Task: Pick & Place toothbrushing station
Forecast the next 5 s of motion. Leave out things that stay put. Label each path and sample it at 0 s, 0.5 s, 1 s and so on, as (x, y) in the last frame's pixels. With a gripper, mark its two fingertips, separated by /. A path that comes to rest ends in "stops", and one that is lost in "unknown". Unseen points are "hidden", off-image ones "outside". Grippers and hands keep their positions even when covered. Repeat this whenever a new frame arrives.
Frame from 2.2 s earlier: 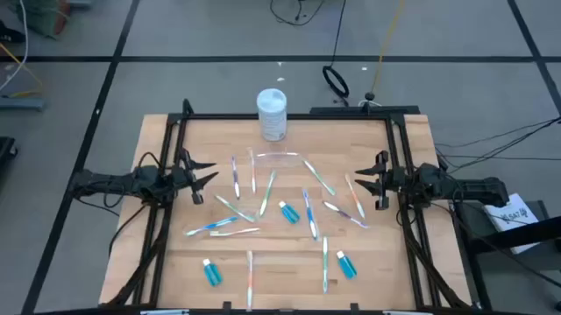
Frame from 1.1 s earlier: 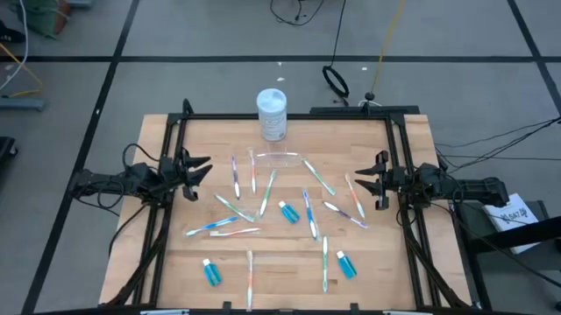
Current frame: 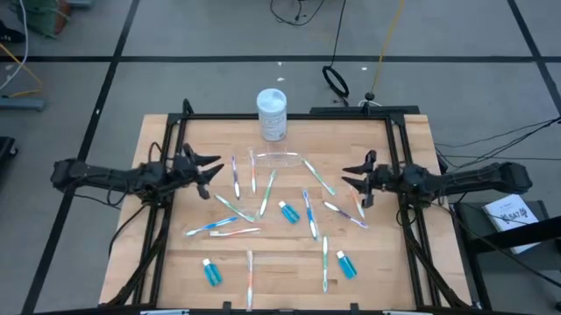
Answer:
green and white toothbrush: (235, 208) (235, 208) (235, 208) (235, 208) (235, 208) (235, 209) (238, 210) (244, 200) (260, 159) (259, 148) (257, 139)
robot's left gripper: (223, 158)/(226, 165) (242, 163)/(245, 171) (250, 173)/(250, 182) (235, 208)/(235, 216) (236, 215)/(236, 223) (243, 209)/(242, 217) (245, 211)/(244, 216) (249, 203)/(249, 203) (273, 156)/(273, 156) (271, 134)/(271, 134) (257, 132)/(258, 133)
robot's right gripper: (340, 179)/(341, 172) (319, 180)/(320, 174) (310, 181)/(311, 174) stops

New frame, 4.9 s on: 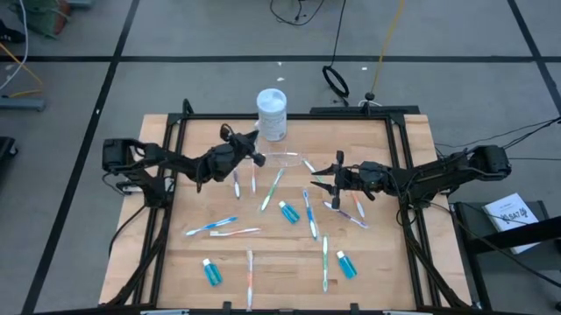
green and white toothbrush: (318, 176) (318, 176) (318, 176) (318, 176) (318, 176) (318, 176) (318, 176) (318, 177) (315, 181) (314, 181) (308, 168)
robot's left gripper: (258, 132)/(259, 132) (254, 132)/(260, 137) (251, 138)/(258, 144) (251, 139)/(259, 146) (251, 139)/(259, 146) (252, 132)/(260, 139) (263, 135)/(270, 143) (262, 142)/(268, 150) stops
robot's right gripper: (310, 181)/(311, 174) (310, 181)/(311, 174) (310, 181)/(311, 174) (310, 180)/(311, 173) (314, 170)/(315, 164) (307, 174)/(307, 167) (327, 178)/(323, 173) (328, 180)/(324, 178) (321, 192)/(318, 191) (318, 197)/(317, 197) (303, 184)/(303, 183)

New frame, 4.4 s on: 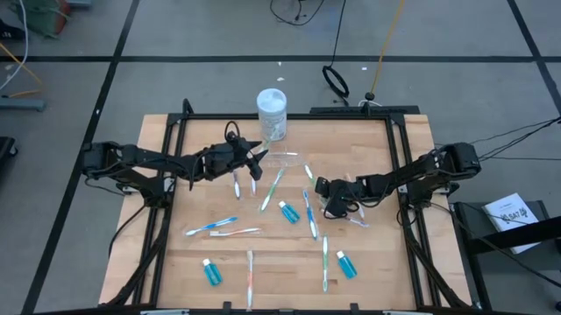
green and white toothbrush: (315, 184) (309, 171) (304, 158) (300, 147) (299, 144) (299, 142) stops
purple and white toothbrush: (236, 178) (236, 178) (236, 178) (236, 178) (236, 178) (236, 178) (236, 178) (236, 178) (237, 177) (237, 171) (239, 164)
robot's left gripper: (262, 142)/(268, 150) (262, 142)/(268, 150) (262, 143)/(268, 151) (262, 143)/(268, 151) (261, 145)/(267, 152) (258, 145)/(265, 152) (237, 155)/(244, 161) (228, 168)/(237, 171) (234, 168)/(241, 172) (240, 164)/(240, 164) (244, 158)/(244, 158)
robot's right gripper: (318, 195)/(317, 194) (306, 188)/(306, 188) (305, 149)/(305, 149) (301, 142)/(301, 142) (300, 147)/(300, 147) (301, 144)/(303, 139) (305, 144)/(309, 134) (318, 137)/(322, 128) stops

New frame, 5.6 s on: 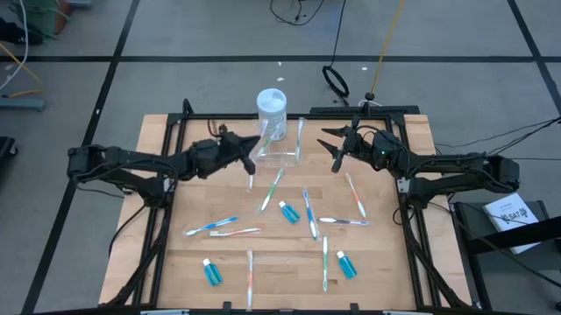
purple and white toothbrush: (259, 140) (261, 143) (263, 145) (266, 148) stops
robot's left gripper: (260, 136)/(260, 136) (268, 127)/(268, 127) (269, 134)/(269, 134) (268, 140)/(270, 144) (257, 133)/(264, 140) (252, 137)/(259, 144) stops
robot's right gripper: (318, 139)/(322, 130) (318, 139)/(322, 130) (318, 139)/(321, 130) (318, 139)/(321, 130) (318, 139)/(321, 130) (317, 142)/(321, 133) (335, 163)/(338, 155) (349, 176)/(353, 169) (346, 181)/(349, 176) (347, 177)/(351, 172) (345, 182)/(347, 177)

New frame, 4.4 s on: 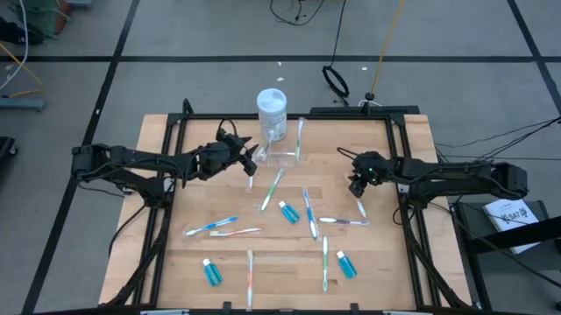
orange and white toothbrush: (355, 196) (355, 196) (355, 195) (340, 179) (323, 165) (298, 150) (292, 139) (297, 140) stops
robot's left gripper: (252, 138)/(258, 145) (252, 138)/(258, 145) (252, 138)/(258, 145) (252, 138)/(258, 145) (252, 138)/(258, 145) (252, 138)/(258, 145) (252, 138)/(258, 145) (253, 139)/(259, 146) (267, 166)/(269, 175) (277, 189)/(276, 199) (286, 203)/(283, 212)
robot's right gripper: (347, 177)/(351, 172) (346, 180)/(350, 174) (344, 180)/(345, 180) (331, 166)/(331, 166) (328, 152)/(328, 152) (298, 127)/(298, 127) (291, 131)/(291, 131) (301, 133)/(301, 133) (297, 143)/(301, 138) (301, 148)/(308, 142) (301, 149)/(308, 142)

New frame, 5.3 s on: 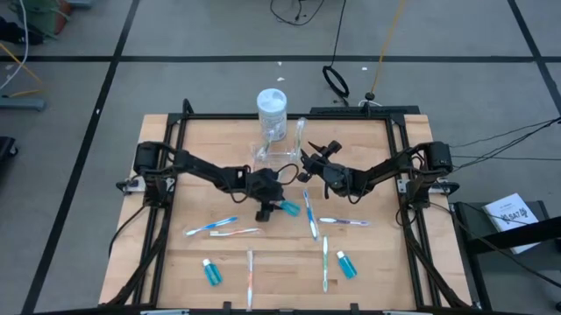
small blue mouthwash bottle: (288, 207) (288, 195) (289, 183) (288, 171) (283, 160) hidden hidden hidden (278, 155) stops
robot's left gripper: (283, 200)/(281, 209) (279, 203)/(278, 209) (279, 189)/(277, 194) (283, 151)/(280, 155) (270, 140)/(266, 143) (273, 142)/(267, 147) (278, 143)/(271, 149) (267, 147)/(265, 154) (228, 151)/(230, 159) (237, 161)/(242, 167) (241, 157)/(247, 159)
robot's right gripper: (301, 149)/(308, 143) (301, 149)/(308, 143) (302, 151)/(308, 144) (316, 159)/(322, 152) (331, 159)/(338, 152) (326, 164)/(332, 157) stops

